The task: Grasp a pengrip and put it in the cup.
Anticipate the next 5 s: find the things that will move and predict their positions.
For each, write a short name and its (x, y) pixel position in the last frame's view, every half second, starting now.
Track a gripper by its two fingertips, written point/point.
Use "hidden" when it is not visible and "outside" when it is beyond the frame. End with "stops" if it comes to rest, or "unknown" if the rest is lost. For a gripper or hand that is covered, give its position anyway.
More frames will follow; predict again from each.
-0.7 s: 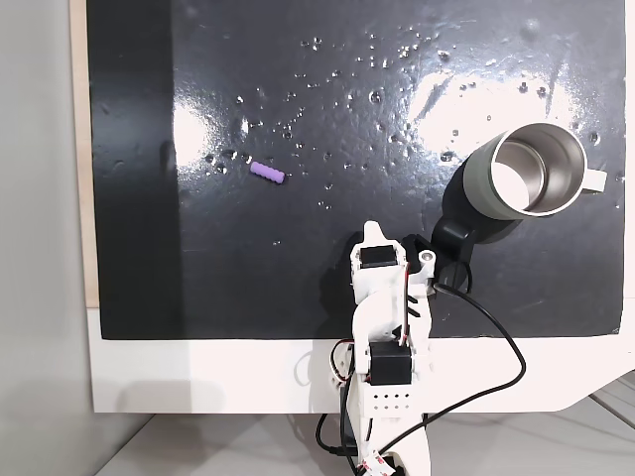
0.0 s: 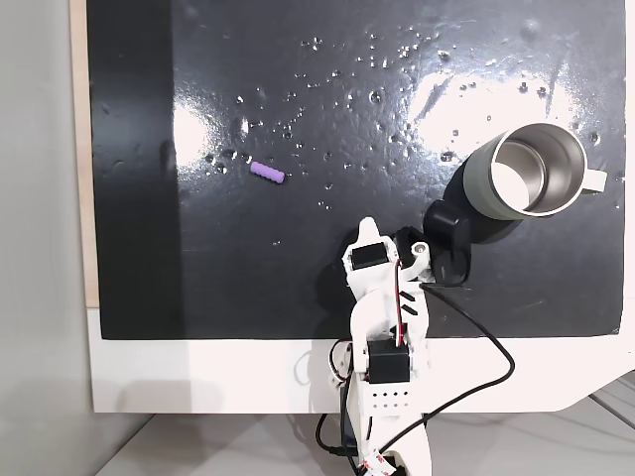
white robot gripper: (367, 218)/(369, 223) (356, 194)/(359, 199) (345, 169)/(348, 175) (313, 161)/(316, 167) (292, 165)/(293, 178) (282, 167)/(275, 189) (275, 167)/(259, 190) (277, 164)/(265, 181) (286, 166)/(281, 176) (321, 161)/(319, 171) (499, 181)/(499, 192)

